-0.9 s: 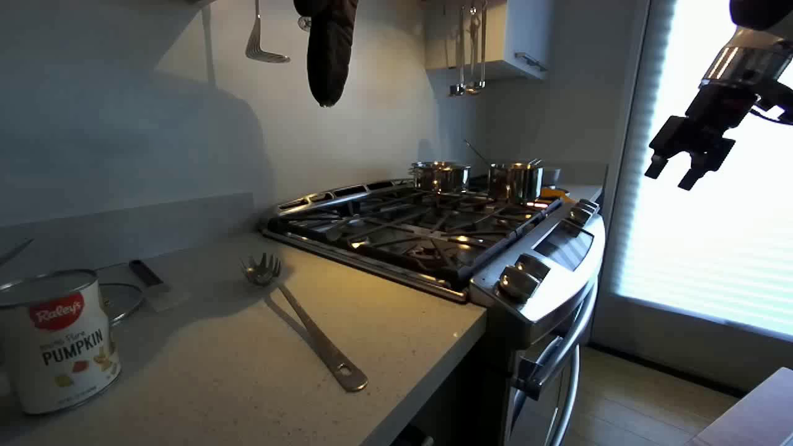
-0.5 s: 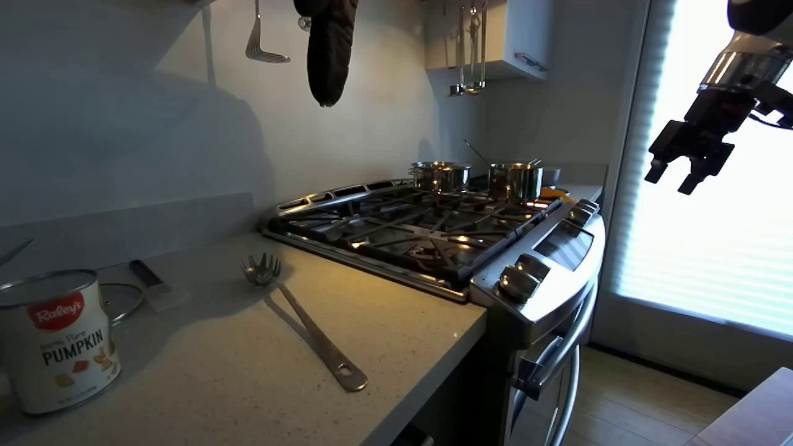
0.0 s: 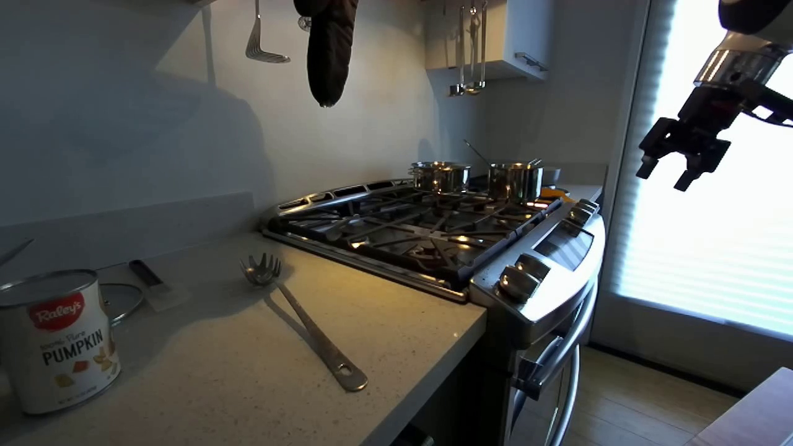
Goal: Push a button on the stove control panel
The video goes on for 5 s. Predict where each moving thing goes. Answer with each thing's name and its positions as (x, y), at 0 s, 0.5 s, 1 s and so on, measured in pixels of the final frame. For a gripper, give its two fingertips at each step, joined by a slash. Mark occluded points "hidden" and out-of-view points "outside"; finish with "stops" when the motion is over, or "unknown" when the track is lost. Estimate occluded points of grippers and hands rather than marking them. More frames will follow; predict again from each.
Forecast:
gripper: (675, 191)/(641, 181) (644, 204)/(606, 191) (612, 218)/(599, 212) (594, 228)/(594, 228) (592, 229)/(592, 229) (585, 236)/(585, 236) (587, 244)/(587, 244) stops

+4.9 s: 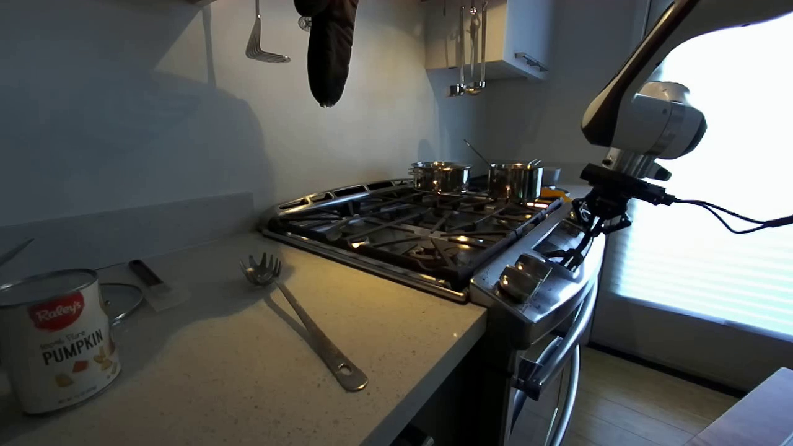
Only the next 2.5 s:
gripper: (584, 244)/(584, 244) (584, 244)/(583, 244) (584, 244)/(584, 244) (599, 232)/(597, 231) (656, 227)/(625, 225) (710, 183)/(671, 192)

